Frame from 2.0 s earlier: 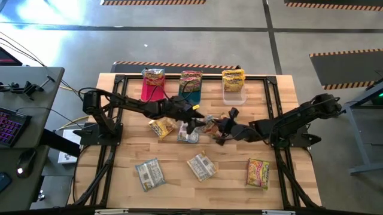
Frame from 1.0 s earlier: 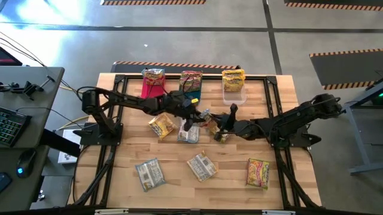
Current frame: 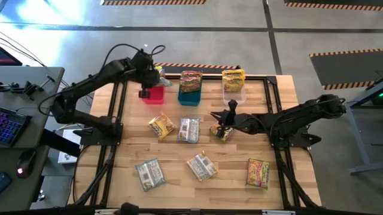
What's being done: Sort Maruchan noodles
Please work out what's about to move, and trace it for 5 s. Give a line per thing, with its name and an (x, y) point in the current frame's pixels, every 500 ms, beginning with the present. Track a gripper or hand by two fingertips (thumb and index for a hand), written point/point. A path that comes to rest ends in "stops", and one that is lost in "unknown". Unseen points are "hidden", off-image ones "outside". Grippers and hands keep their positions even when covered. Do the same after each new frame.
yellow noodle packet: (162, 126) (162, 126) (162, 126) (162, 126) (162, 126) (162, 126) (162, 126) (162, 126) (162, 126) (160, 126) (154, 127)
hand on the left: outside (115, 207)/(117, 196) (120, 200)/(124, 189) (120, 200)/(124, 188) (122, 199)/(124, 188) (121, 200)/(122, 189) (115, 210)/(117, 199) outside outside outside outside
robot's left gripper: (156, 79)/(155, 83) (151, 77)/(150, 80) (154, 79)/(154, 81) (153, 76)/(153, 80) (153, 75)/(153, 80) (151, 74)/(152, 80) (152, 70)/(153, 76) (161, 102)/(162, 105) (167, 127)/(168, 129) (167, 130)/(168, 132) (149, 131)/(150, 132)

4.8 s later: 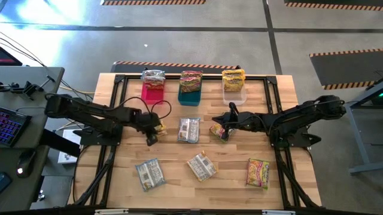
yellow noodle packet: (156, 127) (152, 127) (153, 126) (154, 124) (155, 123) (160, 120) (167, 121) (171, 119) (175, 118) (179, 119) (182, 120)
robot's left gripper: (156, 133)/(157, 133) (146, 136)/(147, 136) (139, 137)/(144, 140) (144, 138)/(147, 141) (147, 133)/(147, 133) (151, 126)/(151, 126) (158, 121)/(158, 121) (168, 117)/(168, 117) (173, 117)/(173, 117) (177, 119)/(177, 119) (179, 119)/(179, 119)
robot's right gripper: (212, 119)/(212, 119) (212, 119)/(212, 119) (212, 119)/(212, 119) (212, 119)/(212, 119) (212, 119)/(212, 119) (211, 120)/(211, 120) (211, 117)/(211, 116) (206, 119)/(207, 111) (192, 121)/(191, 110) (184, 119)/(181, 109) (186, 124)/(181, 114)

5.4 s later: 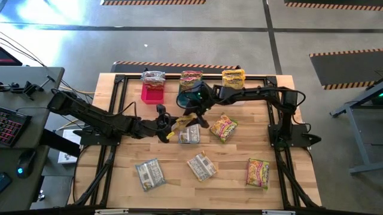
yellow noodle packet: (184, 122) (183, 122) (191, 110) (226, 87) (233, 81) (233, 81) (233, 82) (233, 84) stops
hand on the right: outside outside outside outside (271, 208)/(270, 200) (270, 208)/(268, 200) (266, 207)/(264, 198) (258, 204)/(263, 196) (260, 205)/(265, 198) outside outside
robot's left gripper: (179, 118)/(179, 118) (179, 116)/(179, 117) (177, 116)/(178, 119) (173, 112)/(173, 112) (173, 112)/(173, 112) (173, 111)/(173, 111) (173, 111)/(173, 111) (173, 111)/(173, 111) (172, 110)/(172, 110) (172, 107)/(172, 107) (178, 119)/(178, 120)
robot's right gripper: (186, 127)/(182, 120) (184, 122)/(183, 120) (197, 106)/(196, 103) (226, 88)/(226, 85) (235, 83)/(236, 80) (235, 87)/(235, 84) (233, 89)/(234, 85) (234, 90)/(234, 82) (234, 85)/(235, 77) (236, 86)/(236, 86) (223, 97)/(223, 97)

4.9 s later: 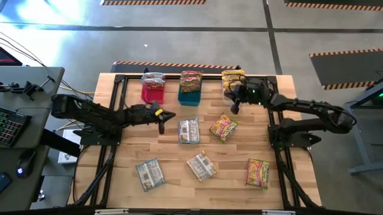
light blue noodle packet: (189, 131) (189, 131) (190, 130) (191, 128) (193, 119) (192, 113) (189, 110) (185, 107) (184, 104) (185, 104) (183, 101)
robot's left gripper: (176, 115)/(176, 115) (180, 132)/(181, 137) (181, 134)/(183, 139) (185, 134)/(185, 135) (190, 121)/(190, 121) (186, 114)/(187, 114) (182, 113)/(182, 113) (177, 110)/(177, 110) (176, 108)/(176, 108) (176, 106)/(176, 106) (176, 103)/(176, 103)
robot's right gripper: (224, 94)/(224, 94) (221, 102)/(221, 102) (221, 104)/(221, 104) (218, 112)/(219, 109) (209, 124)/(209, 114) (208, 119)/(209, 110) (202, 118)/(201, 109) (188, 113)/(187, 103) (189, 110)/(189, 99) (191, 107)/(192, 96) (187, 107)/(187, 96)

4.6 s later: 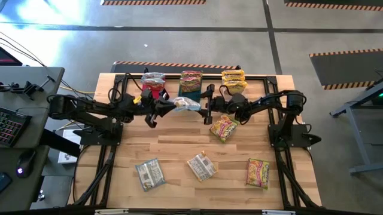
robot's left gripper: (176, 105)/(176, 105) (175, 103)/(175, 103) (174, 104)/(174, 104) (174, 103)/(174, 103) (175, 102)/(175, 102) (173, 101)/(173, 101) (177, 98)/(176, 101) (169, 93)/(169, 99) (170, 100)/(172, 107) (179, 105)/(180, 113) (184, 106)/(185, 115)
robot's right gripper: (191, 107)/(192, 96) (184, 106)/(185, 95) (184, 104)/(185, 94) (186, 105)/(187, 94) (188, 108)/(188, 98) (182, 108)/(182, 97) (182, 102)/(182, 97) (190, 102)/(190, 98) (193, 107)/(193, 104) (190, 111)/(190, 108) (189, 112)/(189, 108)

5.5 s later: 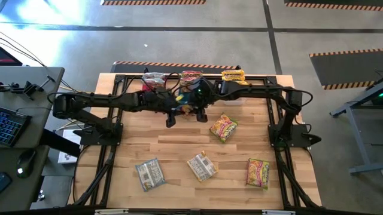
light blue noodle packet: (184, 107) (187, 108) (185, 102) (185, 98) (185, 95) (185, 94) (186, 96) (186, 100) (186, 104) stops
robot's left gripper: (184, 109)/(184, 113) (180, 108)/(181, 111) (179, 101)/(179, 104) (180, 96)/(180, 100) (179, 96)/(180, 99) (179, 94)/(180, 98) (170, 95)/(172, 101) (164, 95)/(166, 102) (170, 97)/(172, 104) (174, 101)/(176, 110) (174, 97)/(176, 108)
robot's right gripper: (189, 112)/(188, 106) (204, 104)/(204, 95) (206, 102)/(206, 95) (199, 105)/(197, 95) (189, 104)/(187, 94) (188, 98)/(187, 94) (191, 97)/(190, 94) (191, 106)/(190, 102) stops

